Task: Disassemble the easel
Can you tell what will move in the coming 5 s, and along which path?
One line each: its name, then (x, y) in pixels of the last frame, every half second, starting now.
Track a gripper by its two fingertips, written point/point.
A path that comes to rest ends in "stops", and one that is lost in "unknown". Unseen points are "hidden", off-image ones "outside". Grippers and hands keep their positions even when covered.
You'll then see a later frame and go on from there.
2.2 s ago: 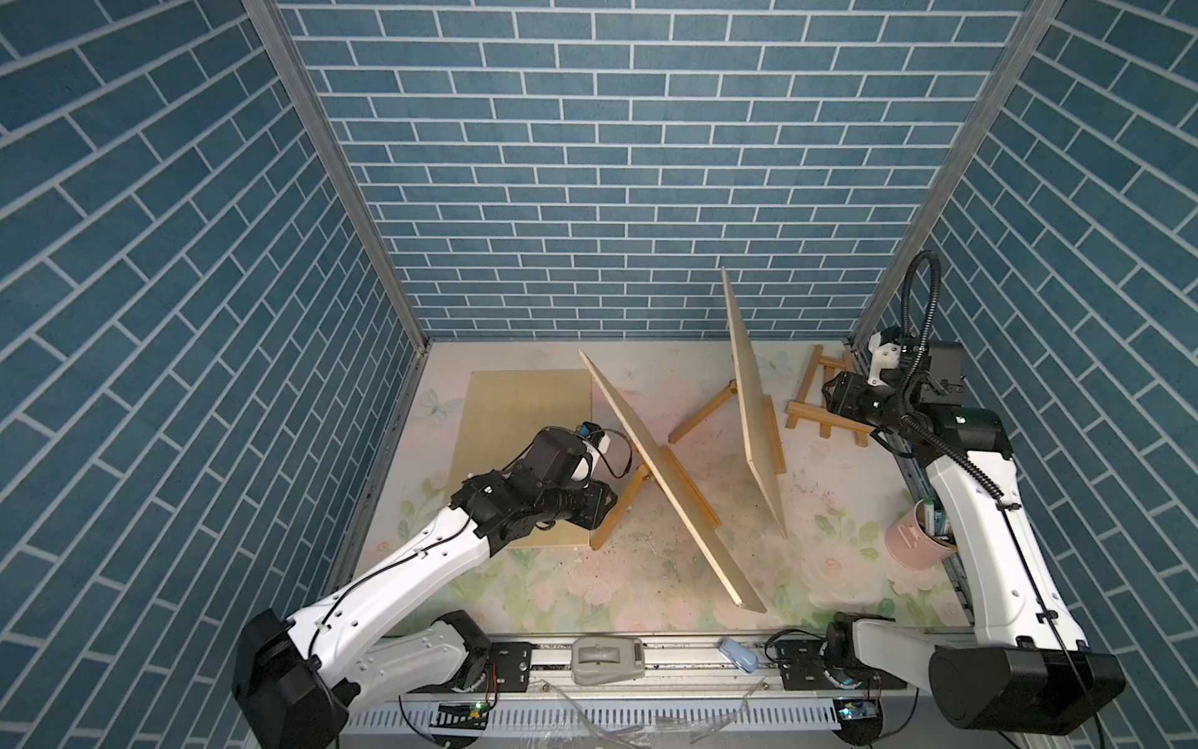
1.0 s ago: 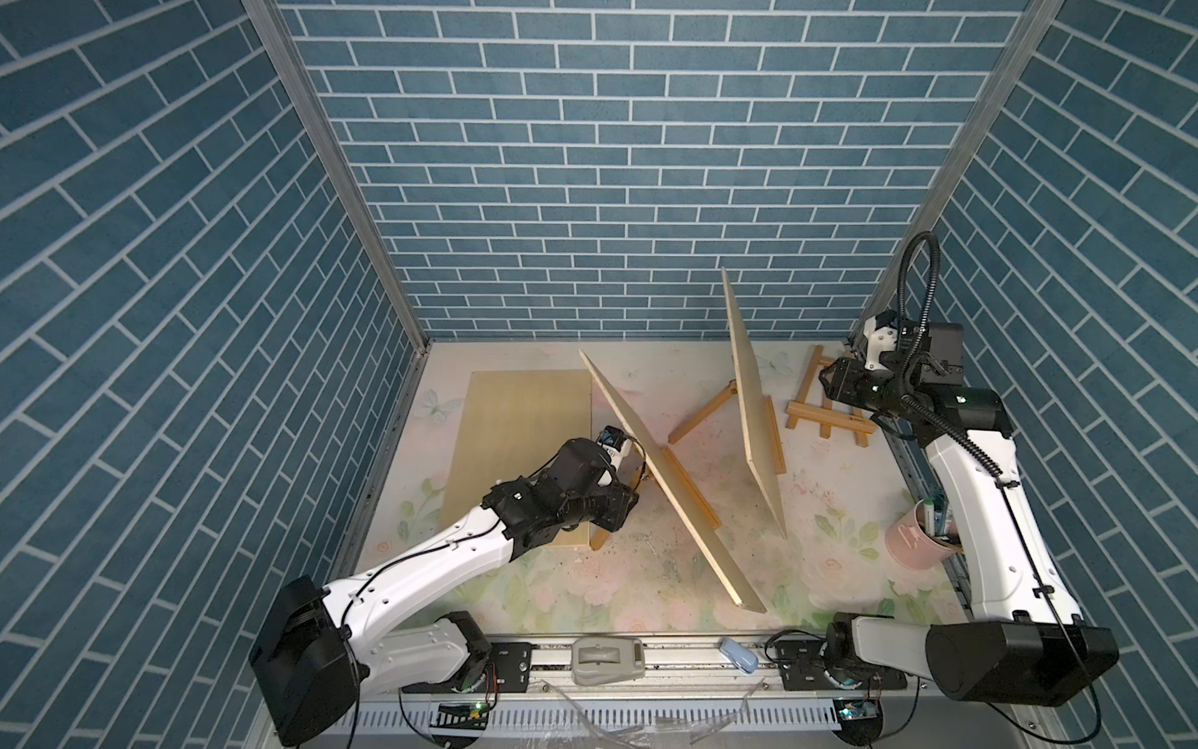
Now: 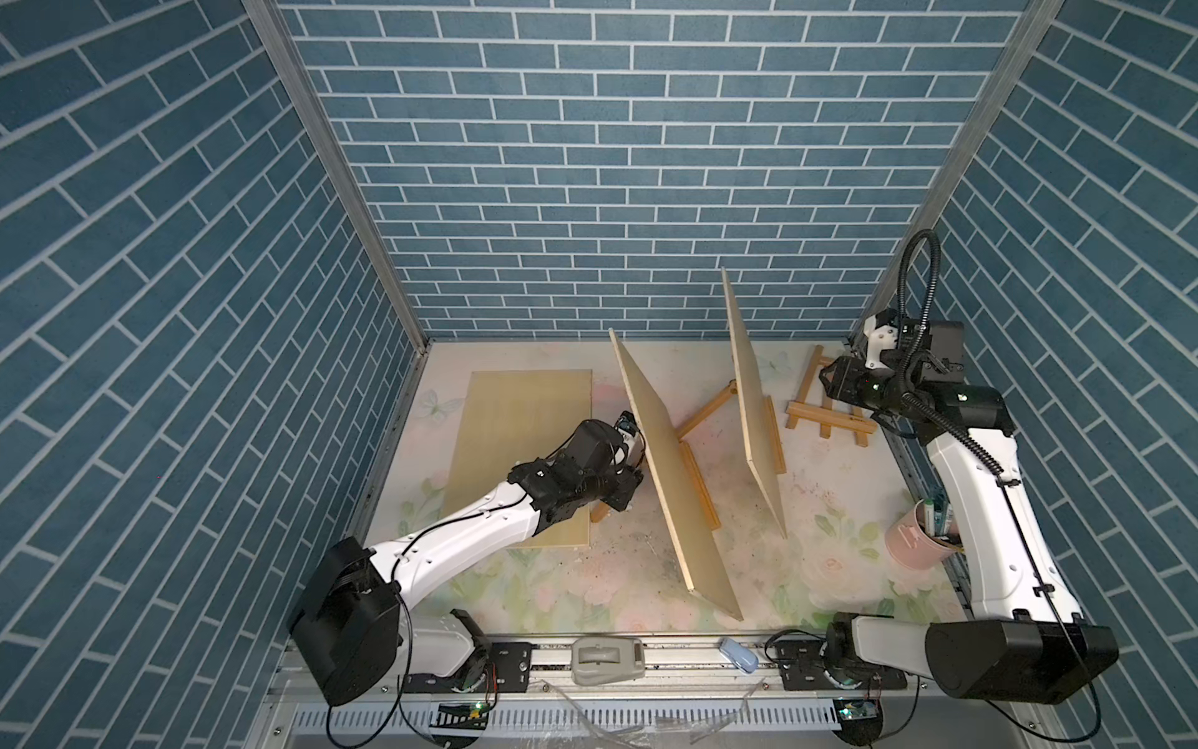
light plywood board: (676, 477) (670, 463) (663, 453) (657, 448) stops
orange wooden easel: (661, 479) (659, 466) (655, 459) stops
left gripper: (633, 489)/(638, 477) (629, 472)/(636, 461) (623, 461)/(631, 449) (617, 451)/(624, 440) (574, 413)/(578, 400) (574, 370)/(574, 360) (614, 374)/(612, 367) (636, 388)/(635, 380) (640, 389)/(638, 380) stops
right gripper: (822, 371)/(826, 386) (822, 374)/(826, 389) (818, 378)/(822, 393) (821, 382)/(824, 397) (822, 386)/(826, 401) (813, 394)/(817, 408) (799, 401)/(803, 414) (792, 401)/(796, 414) stops

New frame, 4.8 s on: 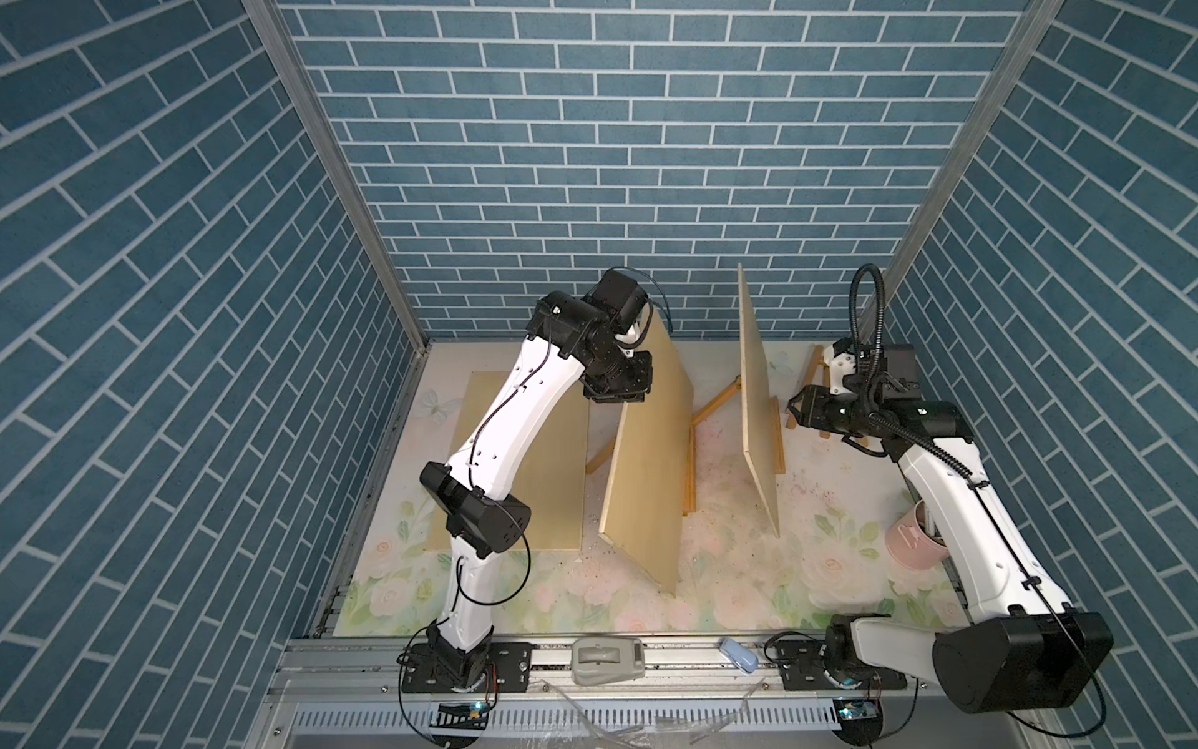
light plywood board: (650, 449) (648, 448) (620, 416) (554, 403) (533, 399) (509, 440) stops
left gripper: (646, 393)/(644, 384) (648, 393)/(646, 384) (606, 374)/(603, 365) (509, 356)/(505, 348) (485, 352)/(481, 346) (487, 395)/(483, 389) (481, 397)/(478, 391) (475, 398)/(473, 392) (471, 402)/(469, 396) (469, 410)/(467, 405) (467, 418)/(465, 413)

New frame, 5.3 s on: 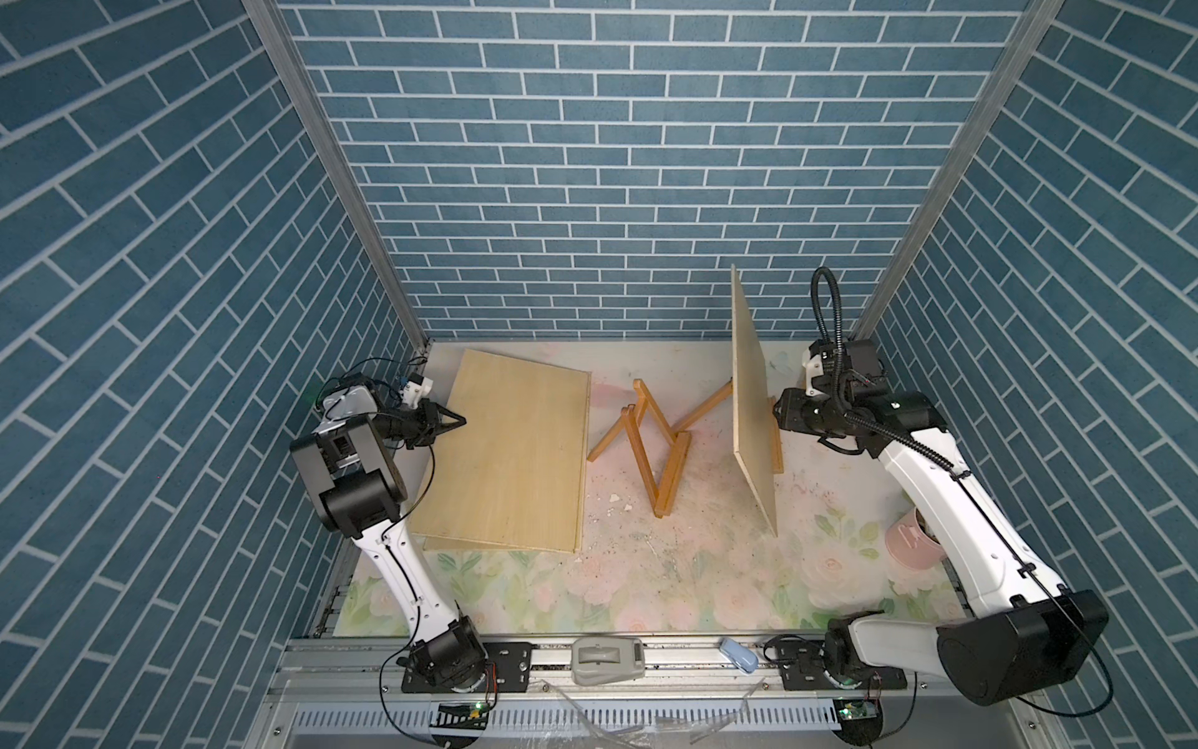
left gripper: (466, 423)/(464, 418) (450, 451)/(448, 444) (437, 443)/(435, 436) (437, 453)/(436, 444) (439, 448)/(436, 438) (437, 427)/(434, 419) (447, 416)/(445, 408) (453, 405)/(452, 398) (453, 397)/(451, 389) (450, 389)/(448, 382) (440, 386)/(437, 377)
right gripper: (773, 406)/(777, 419) (773, 406)/(777, 419) (773, 408)/(777, 421) (776, 408)/(780, 421) (781, 408)/(785, 421) (784, 410)/(788, 423) (784, 404)/(788, 417) (786, 403)/(789, 416) (786, 403)/(790, 416) (786, 403)/(790, 416) (795, 389)/(797, 404)

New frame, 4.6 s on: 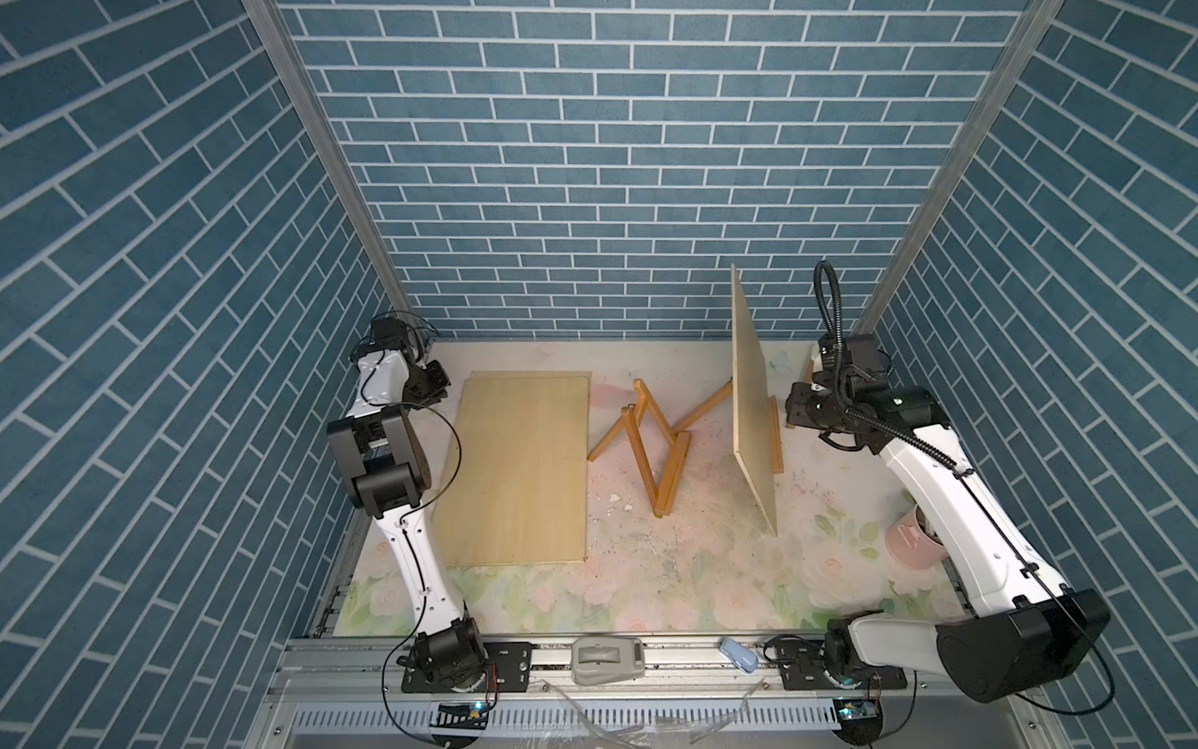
left gripper: (449, 388)/(447, 380) (438, 386)/(434, 376) (438, 455)/(431, 440) (423, 380)/(421, 363) (434, 375)/(434, 359) (445, 370)/(446, 355) (456, 367)/(457, 352) (459, 365)/(461, 350) (459, 365)/(461, 350) (459, 365)/(461, 350) (456, 378)/(457, 363)
right gripper: (786, 403)/(790, 416) (797, 386)/(799, 401) (758, 343)/(771, 373) (578, 466)/(601, 479) (548, 508)/(568, 519) (517, 549)/(535, 559) (497, 576)/(514, 585) (500, 574)/(517, 581) (502, 569)/(519, 576) (504, 562)/(520, 569) (511, 555)/(527, 563)

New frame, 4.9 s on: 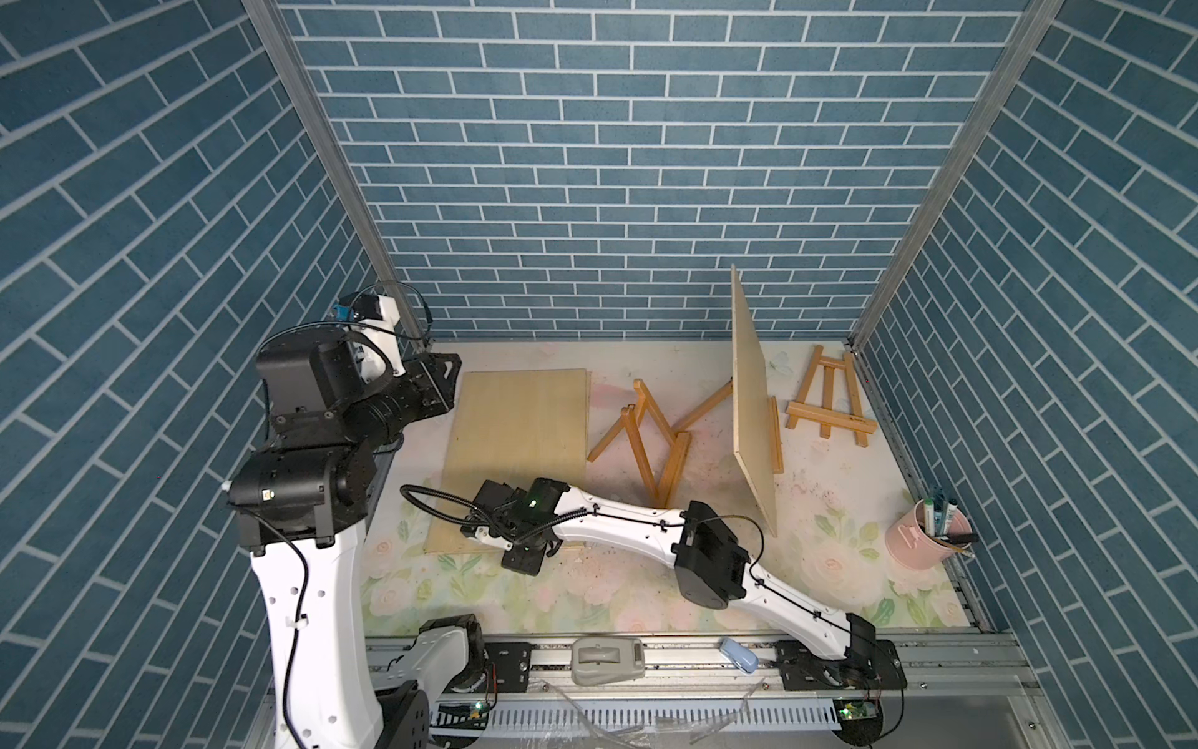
left gripper: (457, 373)/(459, 358) (455, 399)/(453, 384) (449, 401)/(446, 388) stops
right gripper: (505, 560)/(522, 567) (532, 536)/(548, 543) (584, 496)/(599, 507) (578, 490)/(592, 502) (571, 485)/(585, 497) stops

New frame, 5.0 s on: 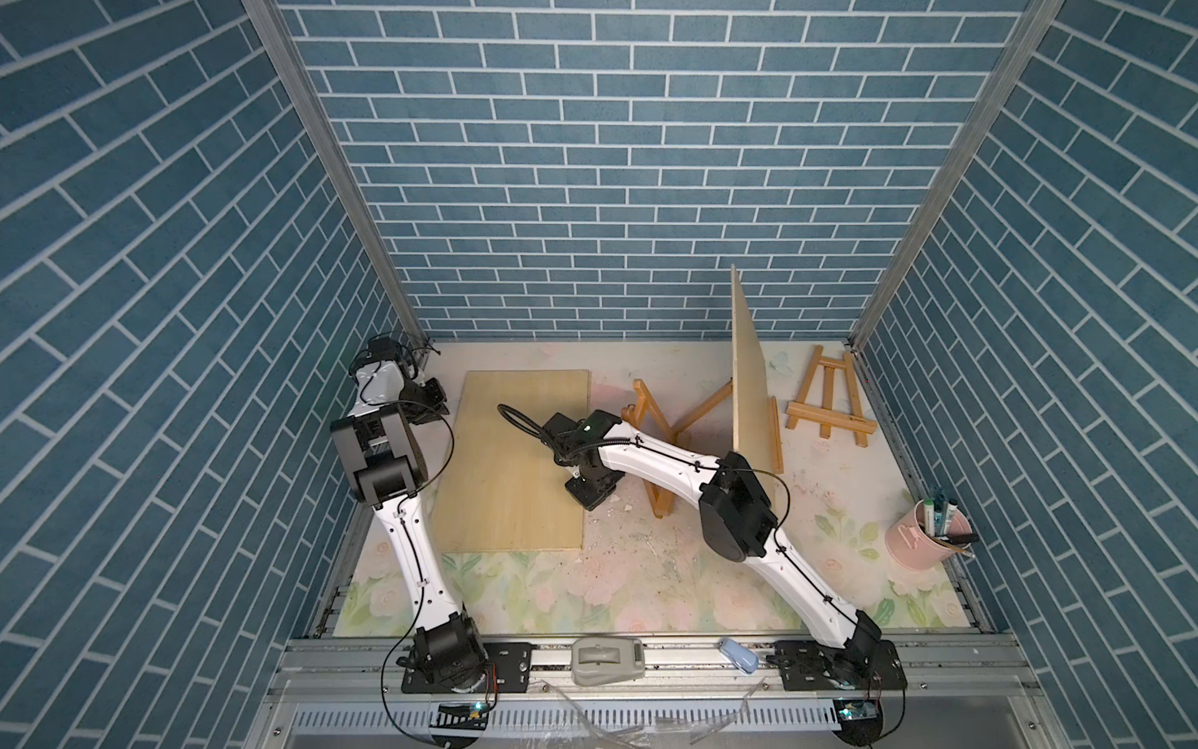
orange wooden easel: (648, 446) (648, 446) (648, 446) (648, 446) (648, 446) (647, 444) (645, 418) (635, 396) stops
left gripper: (447, 401)/(446, 393) (423, 378)/(419, 369) (500, 391)/(500, 382) (588, 434)/(589, 425) (633, 447)/(637, 438) (641, 440)/(645, 429) (633, 408)/(636, 398) (618, 382)/(621, 373) stops
right gripper: (569, 487)/(582, 500) (562, 457)/(577, 472) (605, 380)/(618, 401) (659, 364)/(671, 385) (686, 365)/(697, 384) (690, 366)/(701, 384) (678, 377)/(690, 392) (662, 382)/(672, 393) (652, 374)/(661, 385) (645, 371)/(654, 382) (642, 374)/(651, 385)

